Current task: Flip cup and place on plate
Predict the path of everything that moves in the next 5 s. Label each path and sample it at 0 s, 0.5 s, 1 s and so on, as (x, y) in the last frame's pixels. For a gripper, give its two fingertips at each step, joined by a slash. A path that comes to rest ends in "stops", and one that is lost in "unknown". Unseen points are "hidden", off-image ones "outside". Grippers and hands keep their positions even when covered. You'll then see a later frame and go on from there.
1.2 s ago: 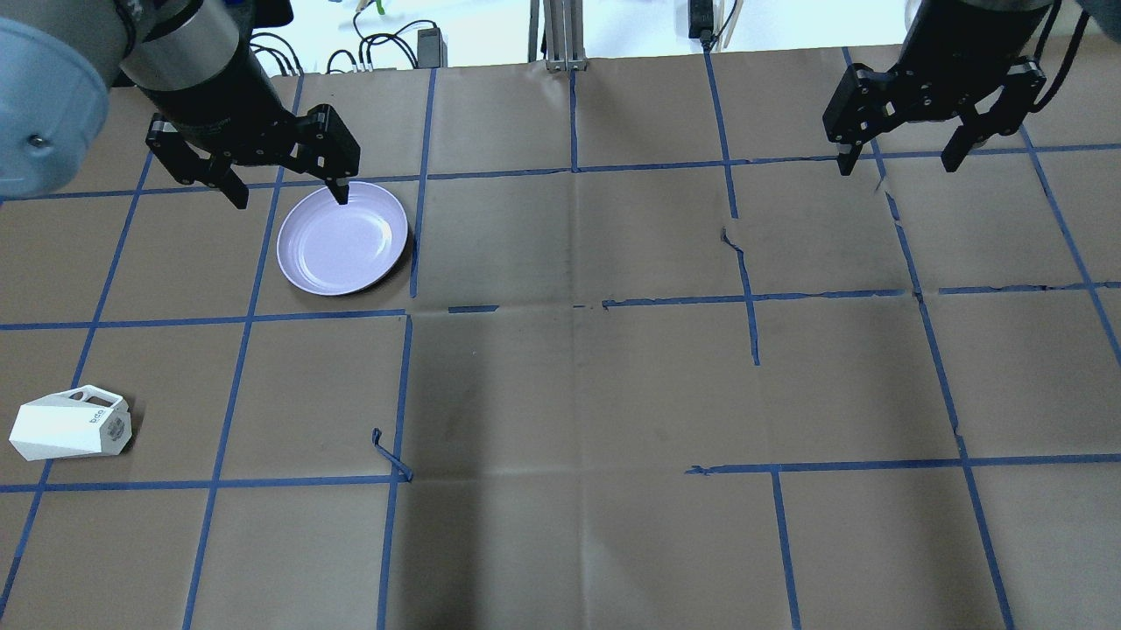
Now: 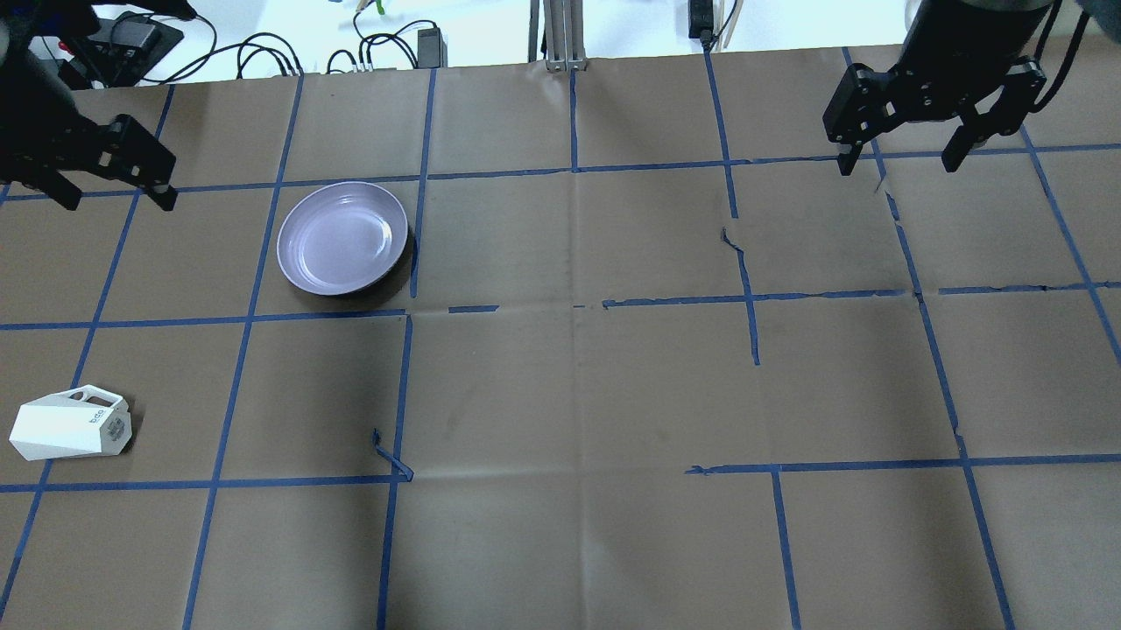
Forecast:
white faceted cup: (72, 423) (72, 423) (72, 423) (72, 423) (72, 423) (72, 423) (68, 406) (65, 379) (94, 307) (208, 226) (283, 221)
robot's left gripper: (20, 219)/(108, 220) outside outside outside (22, 402)/(32, 396) (50, 426)/(52, 419) (57, 423)/(57, 421) (47, 378)/(47, 377) (83, 302)/(84, 302) (222, 219)/(223, 219) (311, 212)/(313, 212)

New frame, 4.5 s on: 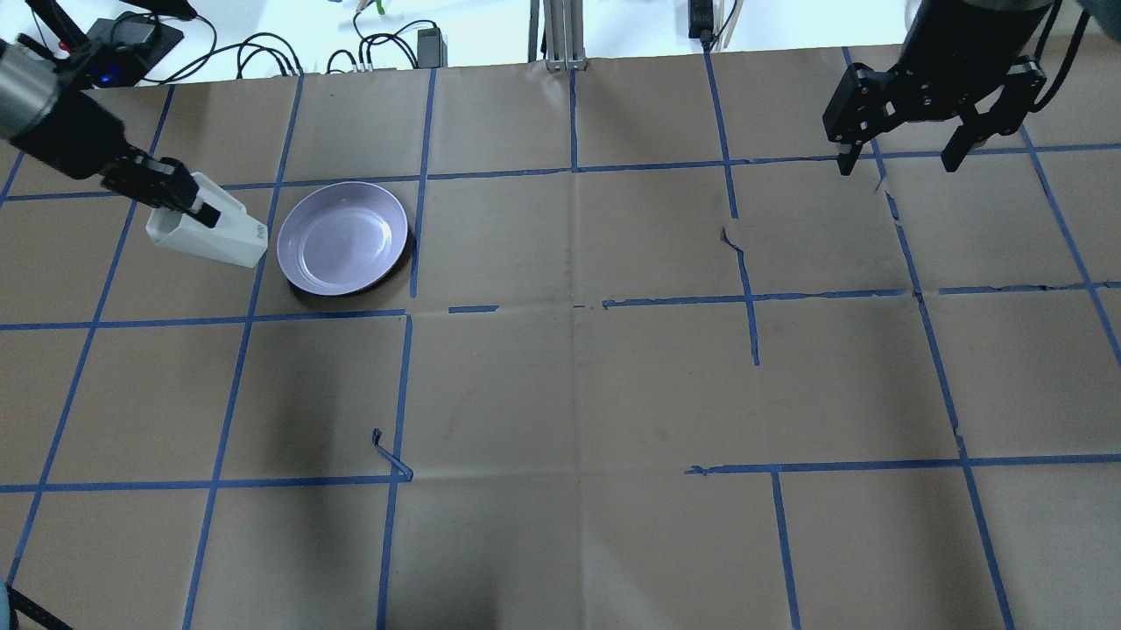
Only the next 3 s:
white faceted cup: (208, 226) (283, 221) (320, 227) (329, 236) stops
robot's left gripper: (222, 219)/(223, 219) (311, 212)/(313, 212) (340, 225)/(342, 226) (344, 235)/(348, 238) (329, 221)/(362, 237) (318, 192)/(378, 206) (305, 196)/(380, 203)

